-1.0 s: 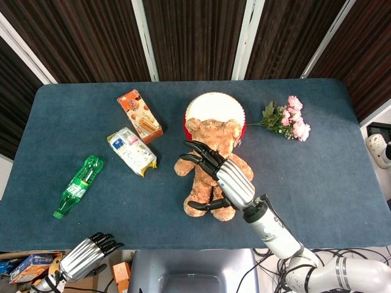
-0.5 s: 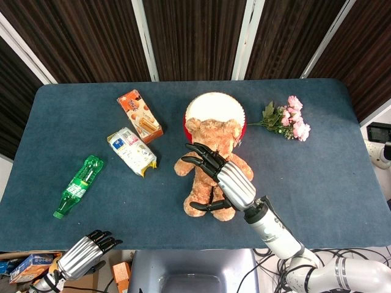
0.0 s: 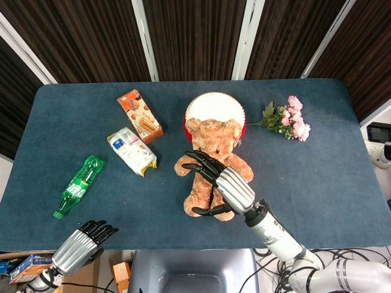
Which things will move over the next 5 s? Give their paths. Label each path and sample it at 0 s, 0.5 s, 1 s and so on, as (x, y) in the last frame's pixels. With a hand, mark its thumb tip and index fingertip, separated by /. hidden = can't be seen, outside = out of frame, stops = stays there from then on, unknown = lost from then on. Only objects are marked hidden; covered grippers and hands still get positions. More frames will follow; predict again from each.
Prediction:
left robot hand: (103, 250)/(118, 230) (82, 228)/(89, 206) (56, 217)/(57, 192) (55, 218)/(57, 192) (59, 220)/(62, 194) (61, 220)/(64, 195) stops
right robot hand: (192, 209)/(182, 165) (219, 227)/(205, 189) (254, 229)/(243, 197) (276, 203)/(274, 179) (279, 184)/(281, 167) (268, 183)/(268, 165) (252, 183)/(251, 166) (244, 184)/(242, 166) (243, 183)/(243, 167) (247, 181)/(248, 167) (248, 178)/(250, 165)

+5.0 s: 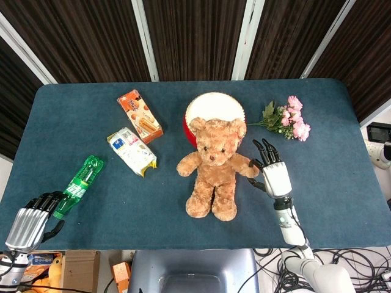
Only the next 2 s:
robot's right hand: (250, 157) (250, 157) (247, 159) (248, 160) (255, 171)

